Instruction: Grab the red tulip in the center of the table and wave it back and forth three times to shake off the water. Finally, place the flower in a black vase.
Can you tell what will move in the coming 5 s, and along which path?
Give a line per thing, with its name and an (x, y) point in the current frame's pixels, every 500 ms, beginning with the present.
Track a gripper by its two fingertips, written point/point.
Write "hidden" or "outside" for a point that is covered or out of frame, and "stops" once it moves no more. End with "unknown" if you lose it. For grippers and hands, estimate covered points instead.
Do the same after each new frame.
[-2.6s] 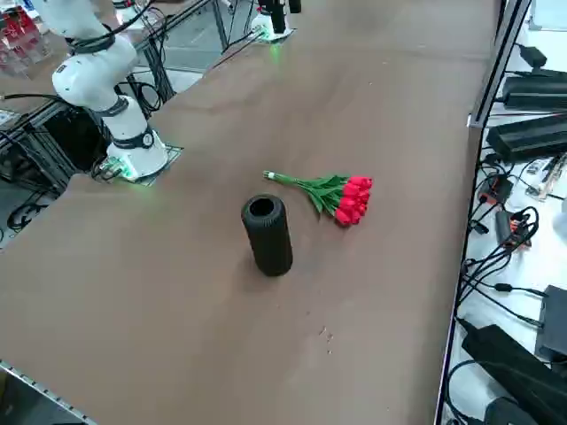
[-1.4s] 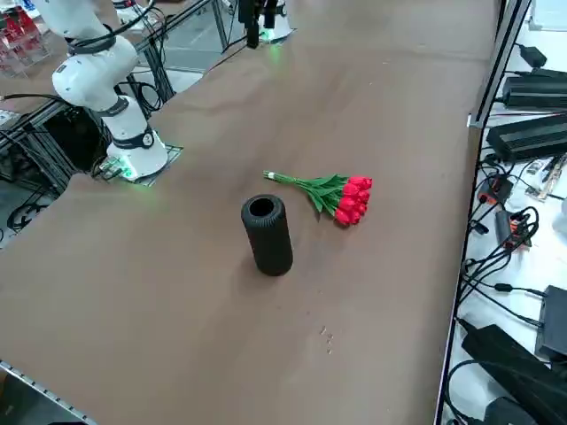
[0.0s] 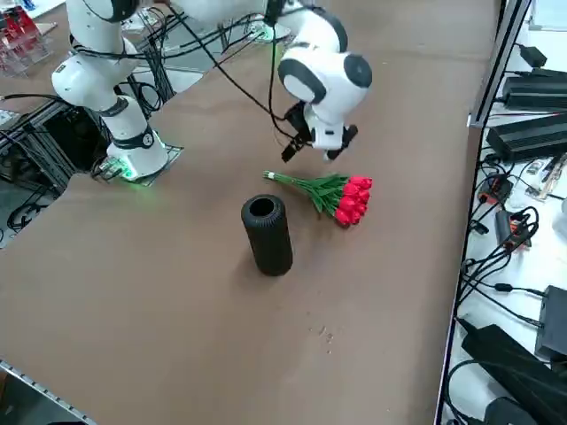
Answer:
red tulip bouquet: (333, 195) (333, 195) (333, 195) (333, 195) (333, 195) (333, 195) (333, 195) (333, 195) (332, 197) (336, 198) (349, 187)
gripper: (284, 160)/(303, 141) (287, 190)/(307, 172) (290, 191)/(310, 173) (292, 192)/(312, 175) (292, 194)/(311, 176) (298, 193)/(316, 175) (295, 195)/(313, 177) (294, 197)/(311, 180) (299, 192)/(304, 187) (301, 191)/(304, 187) (313, 189)/(316, 185)

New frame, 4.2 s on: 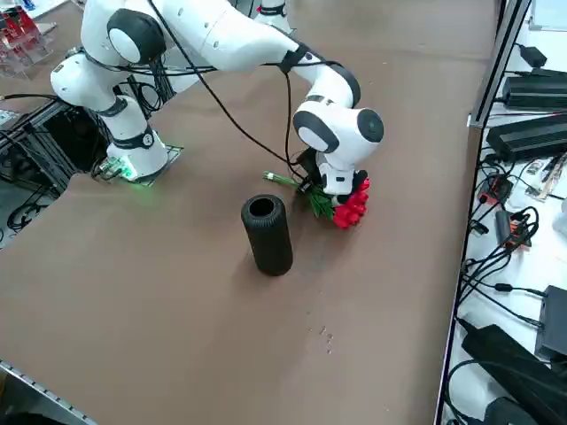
red tulip bouquet: (332, 197) (340, 199) (362, 163) (388, 114) (381, 83) (361, 58) (363, 38) (373, 20) (383, 2) (353, 37) (367, 26)
gripper: (300, 191)/(303, 187) (304, 192)/(308, 189) (328, 176)/(331, 173) (348, 148)/(352, 145) (333, 164)/(340, 160) (313, 158)/(321, 153) (380, 59)/(385, 56) (383, 25)/(387, 22) (347, 66)/(353, 64) (300, 119)/(307, 116) (349, 71)/(353, 68)

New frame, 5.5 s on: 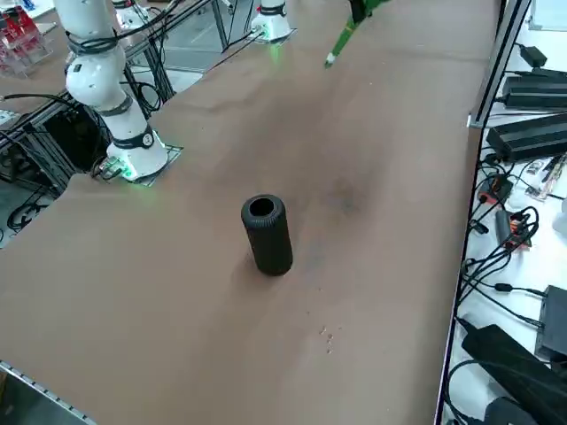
red tulip bouquet: (395, 0) (368, 0) (340, 0) (350, 0) (360, 0) (367, 0) (374, 0) (342, 9) (309, 17) (307, 55) (305, 89)
gripper: (361, 21)/(365, 19) (351, 16)/(356, 14) (301, 62)/(307, 59) (271, 96)/(278, 92) (325, 49)/(330, 46) (347, 0)/outside outside (306, 32)/(312, 31) (262, 82)/(270, 80) (279, 120)/(286, 116) (283, 162)/(289, 159)

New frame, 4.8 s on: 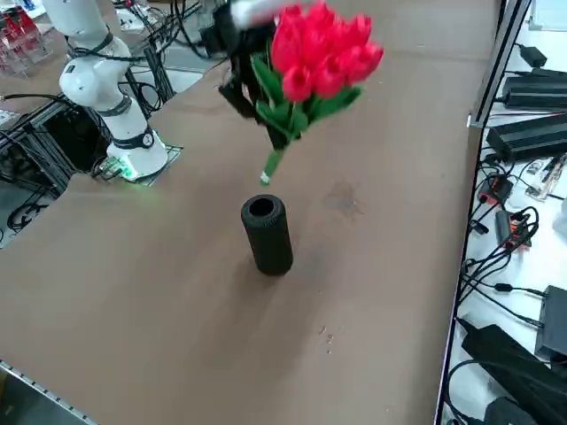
red tulip bouquet: (311, 78) (300, 101) (291, 121) (284, 139) (276, 157) (270, 168) (263, 177) (259, 184) stops
gripper: (283, 146)/(290, 142) (280, 169)/(286, 165) (276, 176)/(282, 172) (270, 183)/(276, 179) (267, 195)/(272, 191) (263, 204)/(281, 194) (243, 185)/(280, 166) (221, 115)/(257, 98) (242, 83)/(264, 62) (261, 43)/(275, 24) (275, 51)/(285, 33)

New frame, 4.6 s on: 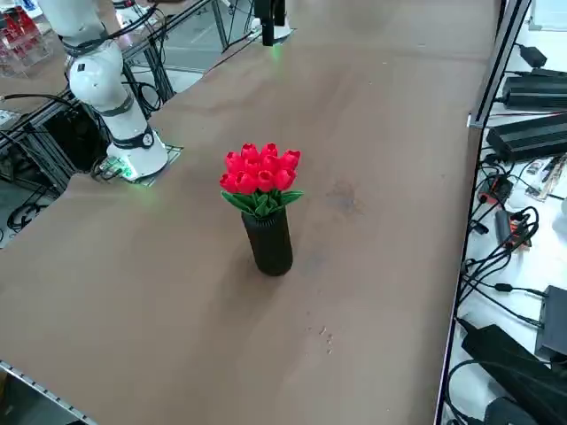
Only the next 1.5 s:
gripper: (266, 44)/(278, 25) (278, 53)/(289, 35) (268, 53)/(283, 35) (264, 54)/(278, 35)

